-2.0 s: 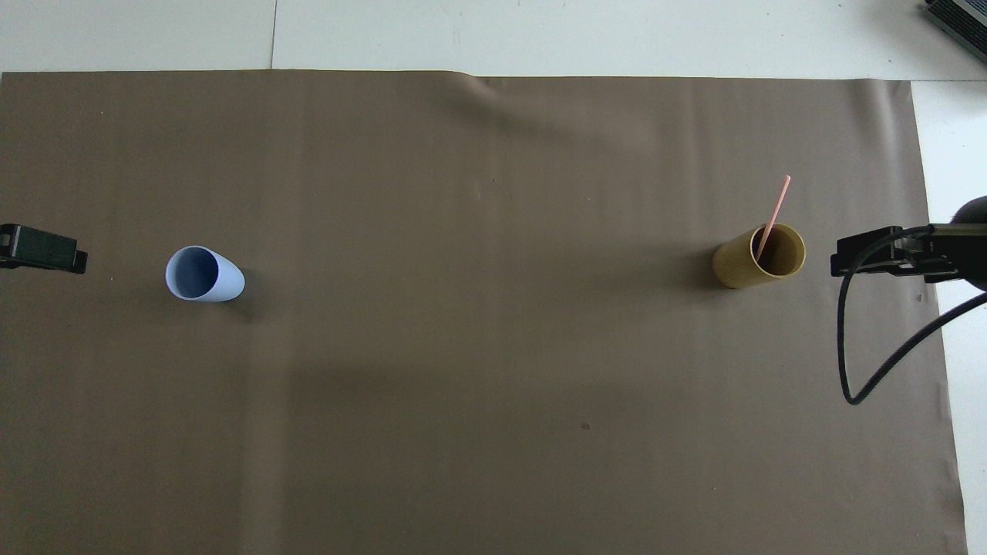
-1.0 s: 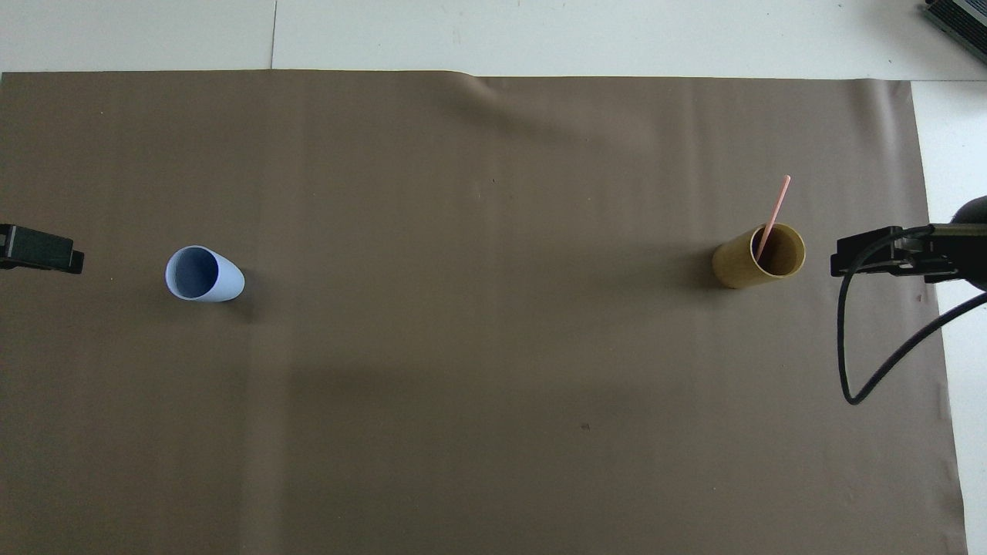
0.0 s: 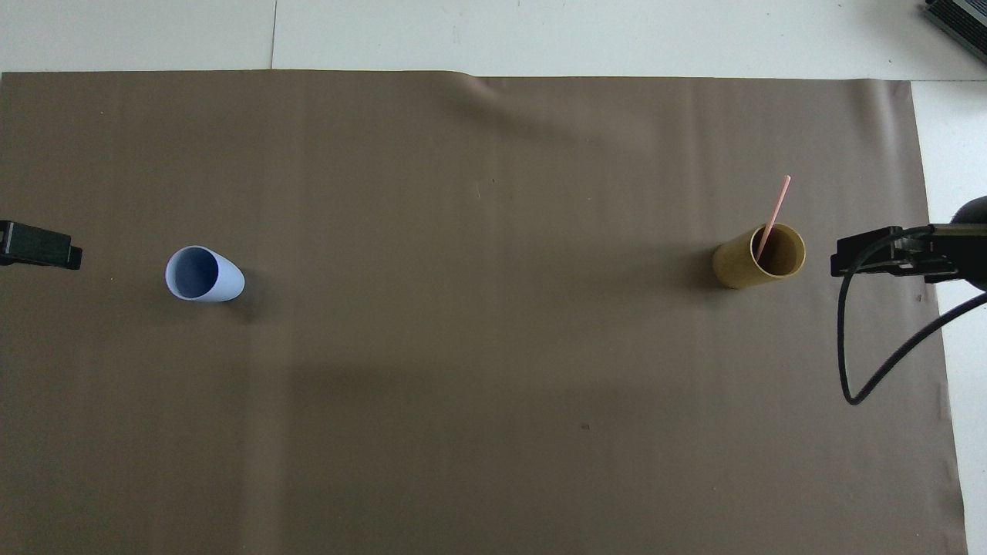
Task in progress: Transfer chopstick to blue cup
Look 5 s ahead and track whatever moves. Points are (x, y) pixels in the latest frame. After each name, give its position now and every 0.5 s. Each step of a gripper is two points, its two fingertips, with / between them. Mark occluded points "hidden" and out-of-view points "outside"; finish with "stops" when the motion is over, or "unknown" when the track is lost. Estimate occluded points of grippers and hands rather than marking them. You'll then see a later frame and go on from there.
blue cup: (205, 274) (205, 274) (205, 274) (205, 274) (205, 274) (205, 274) (205, 274) (205, 274) (206, 273) (212, 262) (246, 258)
robot's left gripper: (73, 253)/outside (73, 253)/outside (73, 236)/outside (103, 213)/(20, 209) (144, 233)/(73, 231) (180, 246)/(117, 246) (193, 250)/(136, 249) (198, 252)/(148, 252) (208, 259)/(170, 260) (192, 262)/(190, 262) (213, 255)/(210, 255)
robot's right gripper: (925, 272)/(837, 266) (925, 272)/(837, 266) (925, 272)/(837, 266) (925, 272)/(837, 266) (925, 272)/(837, 266) (925, 272)/(837, 266) (925, 272)/(838, 266) (944, 253)/(856, 244) (955, 264)/(867, 254) (922, 261)/(839, 253) (921, 254)/(838, 245)

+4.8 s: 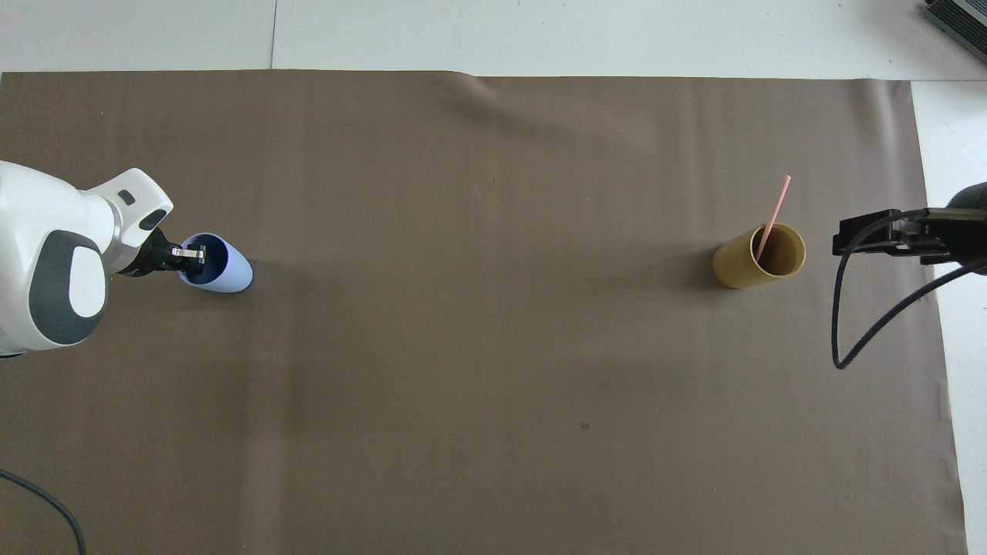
blue cup: (216, 264) (287, 250) (427, 298) (506, 340) (528, 352) stops
robot's left gripper: (197, 262)/(194, 262) (278, 246)/(276, 246) (415, 290)/(412, 289) (484, 334)/(481, 334) (511, 344)/(497, 343) (523, 323)/(464, 320) (432, 312)/(367, 307) (265, 238)/(194, 230) (118, 218)/(34, 210) (91, 245)/(4, 237) (92, 247)/(4, 239)
robot's right gripper: (921, 254)/(839, 245) (914, 243)/(833, 235) (862, 199)/(791, 198) (823, 173)/(759, 176) (812, 184)/(750, 190) (815, 190)/(761, 197) (804, 180)/(765, 185) (792, 182)/(769, 185) (787, 183)/(776, 184) (786, 182)/(780, 182) (808, 180)/(802, 181)

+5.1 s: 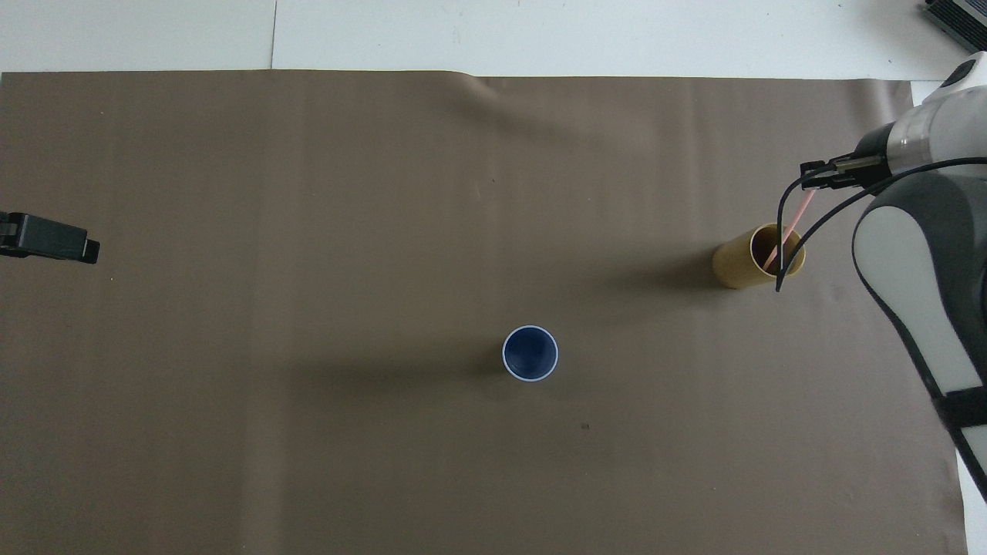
pink chopstick: (793, 224) (841, 237) (804, 246) (690, 274) (584, 299) (545, 307) (541, 316) (539, 327) (532, 327) stops
robot's right gripper: (816, 180)/(810, 180) (876, 178)/(868, 179) (834, 184)/(826, 186) (708, 212)/(699, 213) (603, 249)/(594, 249) (554, 256)/(546, 256) (555, 268)/(547, 268) (547, 283)/(539, 283) (575, 285)/(513, 289) (641, 255)/(563, 251) (783, 236)/(696, 221)

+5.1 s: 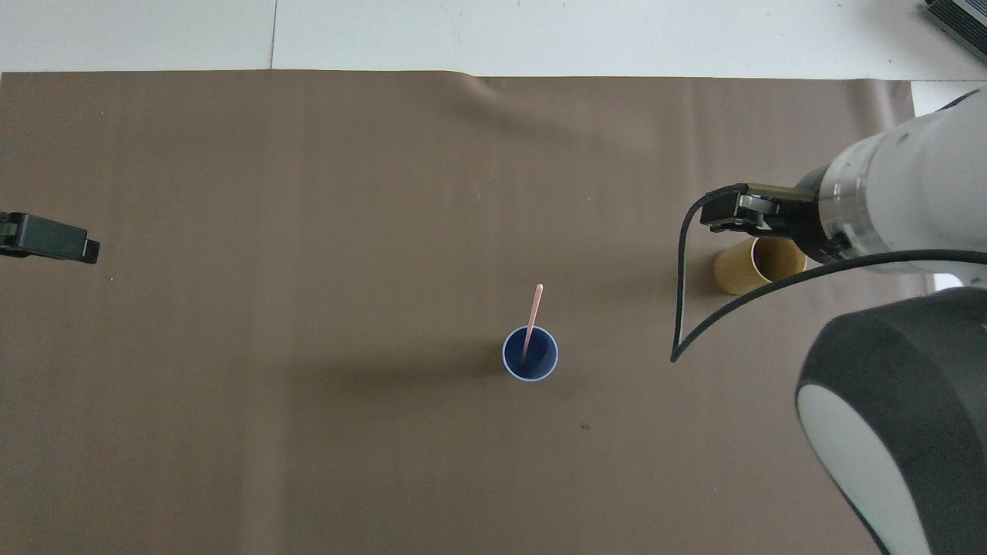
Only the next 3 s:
robot's right gripper: (809, 239)/(720, 221) (950, 268)/(854, 239) (945, 288)/(853, 270) (967, 288)/(874, 277) (972, 274)/(879, 267) (967, 279)/(875, 272) (983, 281)/(887, 274)

